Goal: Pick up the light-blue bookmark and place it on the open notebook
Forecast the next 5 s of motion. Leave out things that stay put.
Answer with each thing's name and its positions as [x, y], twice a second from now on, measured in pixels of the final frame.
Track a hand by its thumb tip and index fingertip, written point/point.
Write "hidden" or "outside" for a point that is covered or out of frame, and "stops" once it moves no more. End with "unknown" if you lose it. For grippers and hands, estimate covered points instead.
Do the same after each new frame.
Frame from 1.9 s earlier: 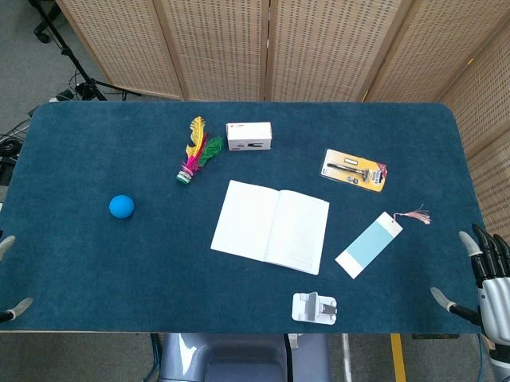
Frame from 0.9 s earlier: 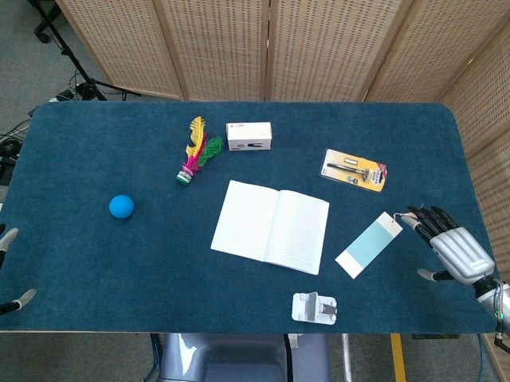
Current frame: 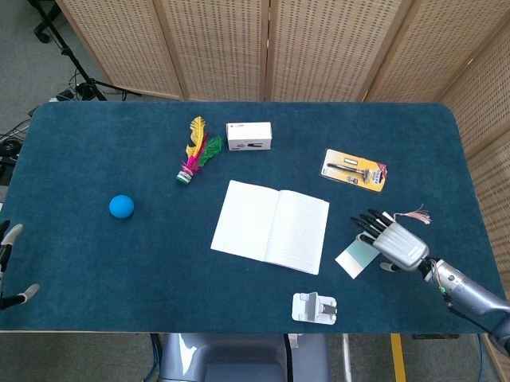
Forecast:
light-blue bookmark with tassel: [369, 245] [369, 245] [370, 246] [372, 247] [365, 239] [343, 219] [299, 195] [261, 208] [258, 215] [262, 216] [257, 217]
left robot hand: [38, 285]/[22, 225] [39, 285]/[22, 225] [39, 285]/[22, 225] [39, 286]/[23, 225] [40, 285]/[24, 225] [40, 283]/[24, 223] [39, 278]/[22, 219] [37, 274]/[19, 215] stops
right robot hand: [381, 265]/[357, 236] [382, 260]/[358, 234] [379, 259]/[355, 235] [377, 258]/[355, 237] [369, 251]/[348, 229] [346, 232]/[326, 210] [297, 209]/[277, 190] [252, 221]/[234, 207] [248, 229]/[231, 220] [253, 231]/[236, 223] [249, 231]/[226, 221]

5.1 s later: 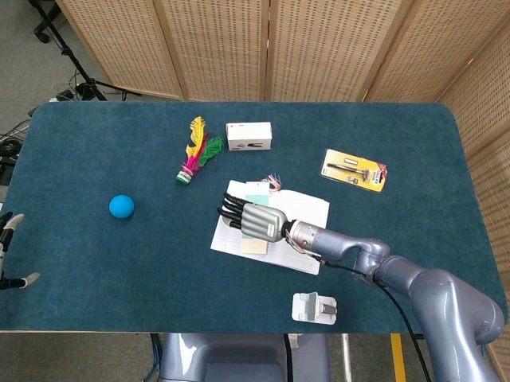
light-blue bookmark with tassel: [256, 217] [256, 217] [256, 217] [256, 217] [257, 218] [260, 220] [263, 220] [259, 227] [257, 230] stops
open white notebook: [271, 227] [271, 227] [271, 227] [271, 227] [271, 227] [271, 227] [271, 228] [268, 235] stops
left robot hand: [39, 274]/[23, 215] [40, 275]/[25, 216] [39, 274]/[24, 214] [38, 273]/[22, 213] [39, 273]/[24, 214] [42, 274]/[29, 216] stops
right robot hand: [248, 231]/[224, 220] [256, 224]/[229, 205] [255, 222]/[235, 203] [260, 220]/[234, 194] [269, 220]/[245, 199] [273, 224]/[251, 204] [286, 224]/[266, 201] [281, 232]/[265, 209] [273, 236]/[257, 216] [266, 244]/[249, 230] [264, 246]/[247, 232]

